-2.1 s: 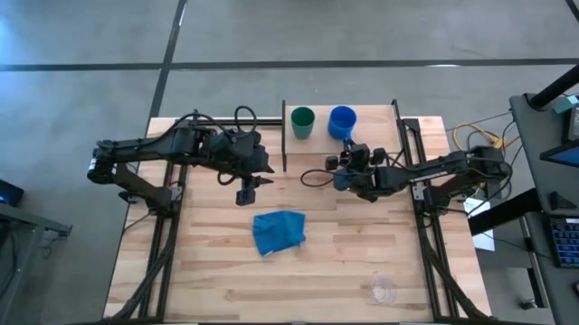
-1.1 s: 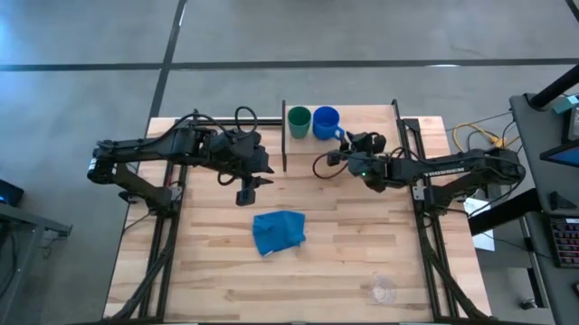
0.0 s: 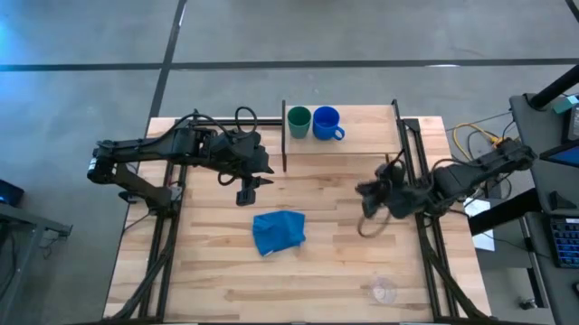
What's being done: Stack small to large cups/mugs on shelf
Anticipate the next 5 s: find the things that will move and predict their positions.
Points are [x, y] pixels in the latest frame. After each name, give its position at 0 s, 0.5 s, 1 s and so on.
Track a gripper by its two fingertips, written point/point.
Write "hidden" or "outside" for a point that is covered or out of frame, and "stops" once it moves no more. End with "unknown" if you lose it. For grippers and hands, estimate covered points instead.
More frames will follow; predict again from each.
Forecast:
robot's left gripper: [274, 173]/[273, 181] [274, 173]/[273, 181] [274, 174]/[274, 182] [274, 174]/[273, 182] [273, 175]/[273, 182] [273, 175]/[273, 183] [273, 175]/[273, 183] [273, 175]/[273, 183] [272, 178]/[272, 185] [273, 177]/[273, 185] [285, 178]/[285, 186]
robot's right gripper: [355, 187]/[358, 185] [384, 250]/[386, 246] [397, 287]/[401, 285] [401, 302]/[406, 300] [396, 297]/[401, 296] [395, 294]/[400, 293] [395, 292]/[400, 292] [392, 289]/[396, 288] [393, 284]/[393, 284] [376, 254]/[376, 254] [362, 218]/[362, 218]

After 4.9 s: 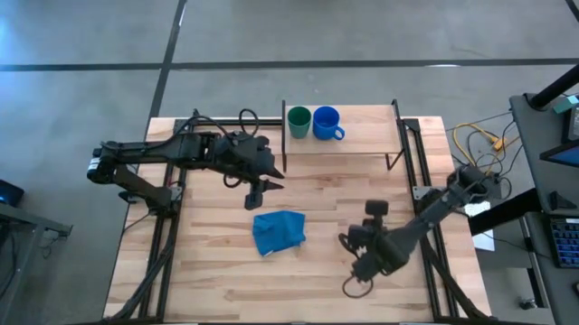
clear plastic cup: hidden hidden [375, 144] [385, 118] [377, 118] [373, 122] stops
robot's left gripper: [284, 178]/[284, 186] [290, 176]/[290, 184] [303, 178]/[303, 186] [309, 176]/[309, 184] stops
robot's right gripper: [364, 223]/[364, 223] [368, 195]/[368, 195] [389, 147]/[389, 147] [401, 126]/[401, 126] [391, 118]/[391, 118] [383, 120]/[383, 120] stops

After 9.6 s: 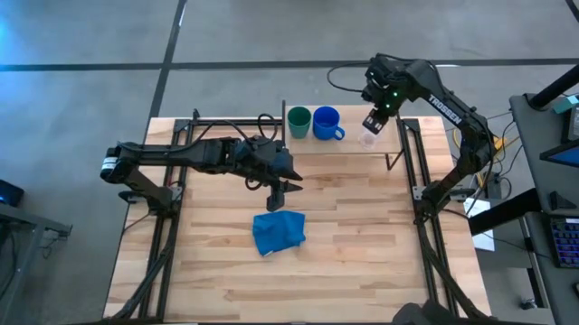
robot's left gripper: [303, 181]/[303, 188] [303, 181]/[303, 188] [303, 178]/[303, 186] [303, 178]/[303, 186] [303, 178]/[303, 186] [298, 170]/[298, 178] [257, 155]/[259, 162] [249, 169]/[251, 175] [245, 174]/[246, 180] [234, 173]/[234, 179] [225, 173]/[225, 179]
robot's right gripper: [374, 122]/[376, 119] [372, 120]/[375, 118] [371, 118]/[374, 116] [368, 114]/[371, 112] [384, 99]/[387, 97] [394, 131]/[395, 129] [352, 156]/[353, 153] [359, 172]/[359, 169] [364, 174]/[364, 171] [374, 176]/[374, 173] [374, 179]/[374, 176]

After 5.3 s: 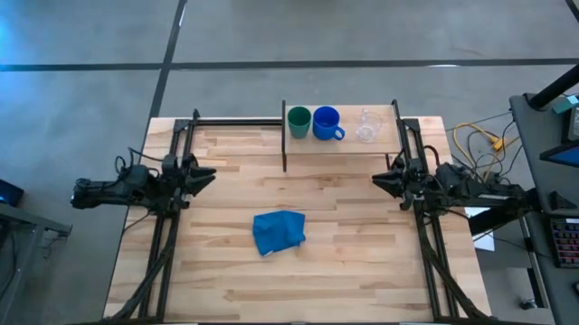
robot's left gripper: [219, 173]/[219, 178] [223, 175]/[223, 180] [227, 179]/[227, 183] [228, 180]/[228, 184] [229, 184]/[229, 185] stops

